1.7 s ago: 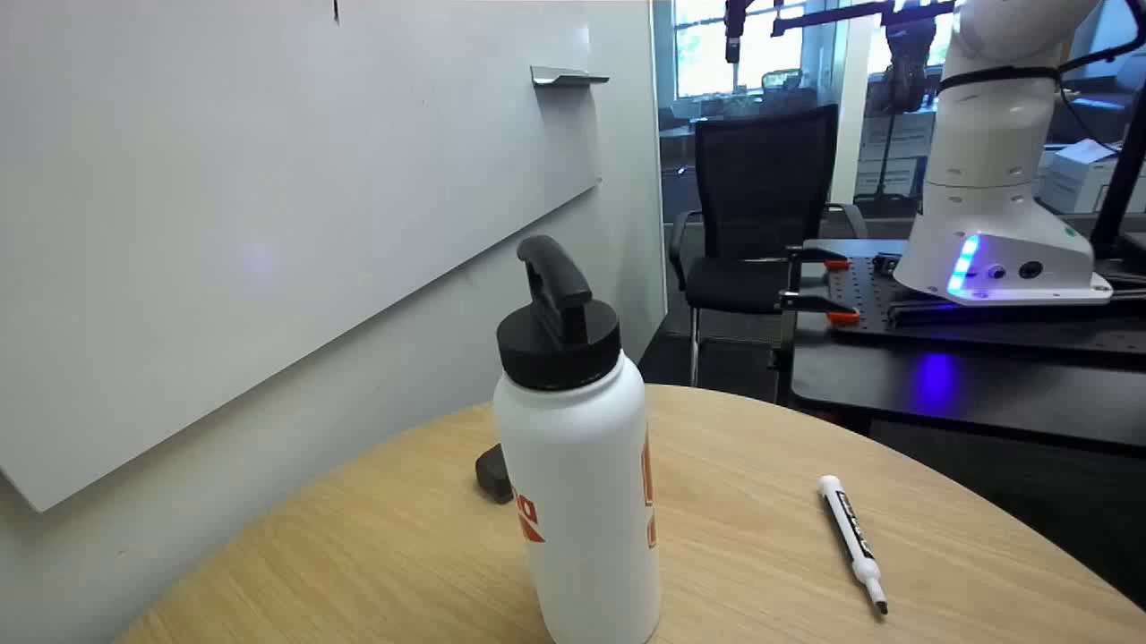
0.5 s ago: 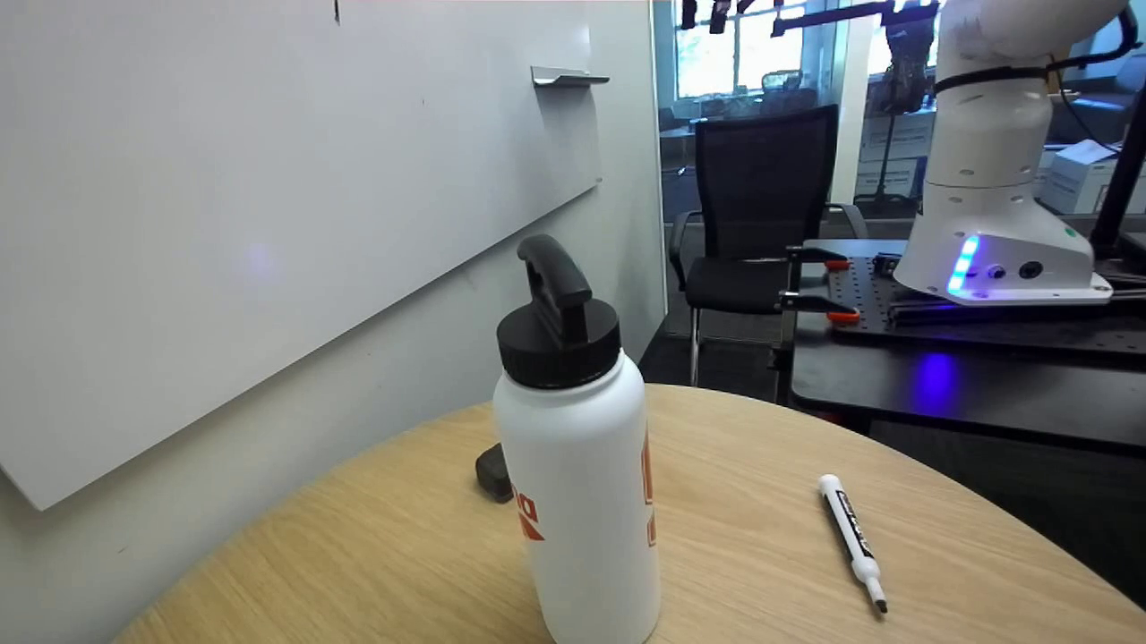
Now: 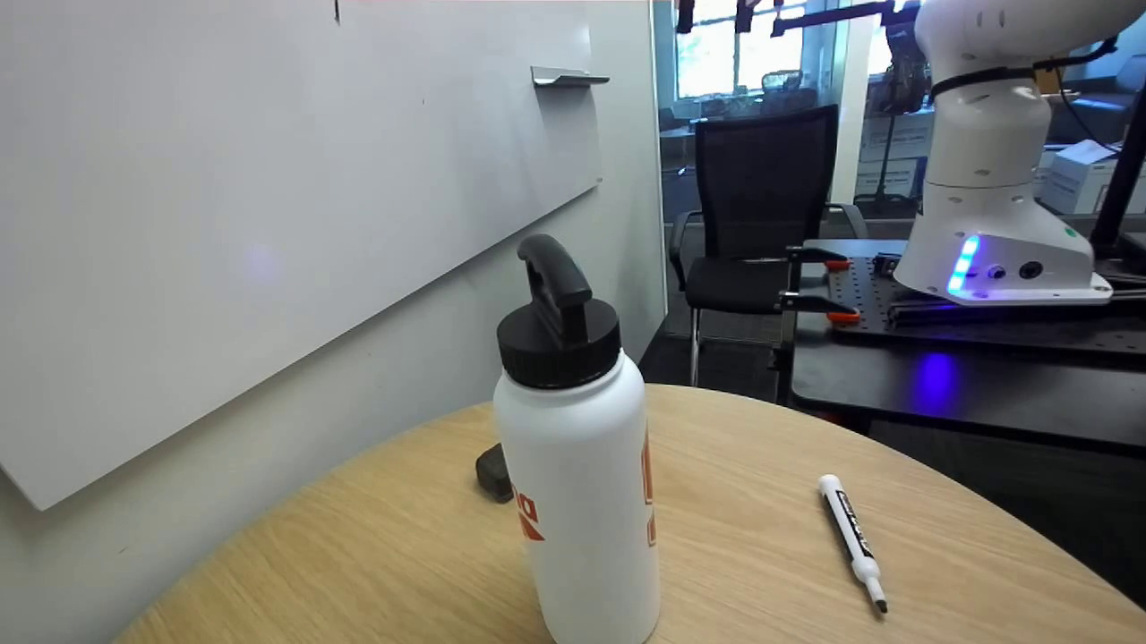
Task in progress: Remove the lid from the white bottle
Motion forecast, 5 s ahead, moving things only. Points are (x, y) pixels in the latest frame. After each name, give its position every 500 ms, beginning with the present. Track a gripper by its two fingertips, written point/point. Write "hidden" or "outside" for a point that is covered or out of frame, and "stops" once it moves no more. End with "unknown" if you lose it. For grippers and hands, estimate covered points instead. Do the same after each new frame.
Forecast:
gripper: (684, 33)/(738, 33) (680, 36)/(736, 37) (631, 30)/(714, 43) (534, 27)/(652, 48) (500, 73)/(648, 84) (502, 80)/(650, 90) (479, 151)/(634, 158) (481, 205)/(634, 188) (459, 254)/(619, 225) (477, 296)/(585, 272) (520, 291)/(555, 283)

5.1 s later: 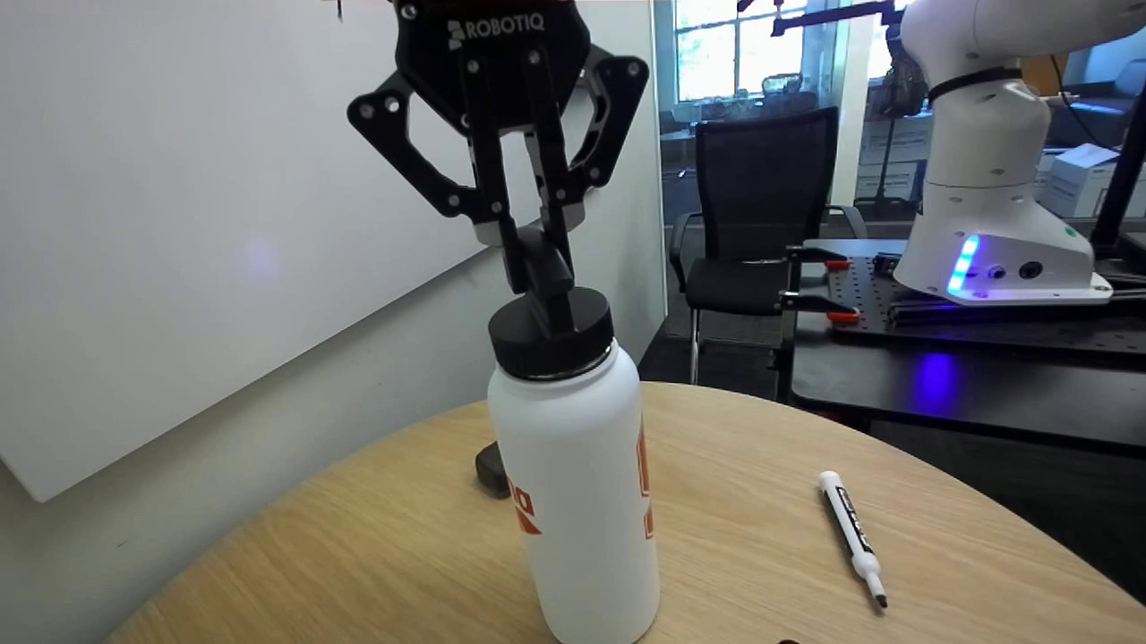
black bottle lid with handle: (550, 308) (561, 302) (561, 272) (564, 140) (616, 187) (673, 262) (731, 340) (723, 368) (711, 419) (708, 437) (707, 442)
gripper: (522, 290)/(556, 282) (531, 285)/(565, 277) (533, 252)/(569, 244) (534, 114)/(573, 112) (600, 158)/(628, 159) (666, 289)/(685, 293) (720, 327)/(738, 333) (711, 353)/(729, 359) (694, 403)/(712, 409) (678, 403)/(727, 418) (694, 288)/(793, 316)

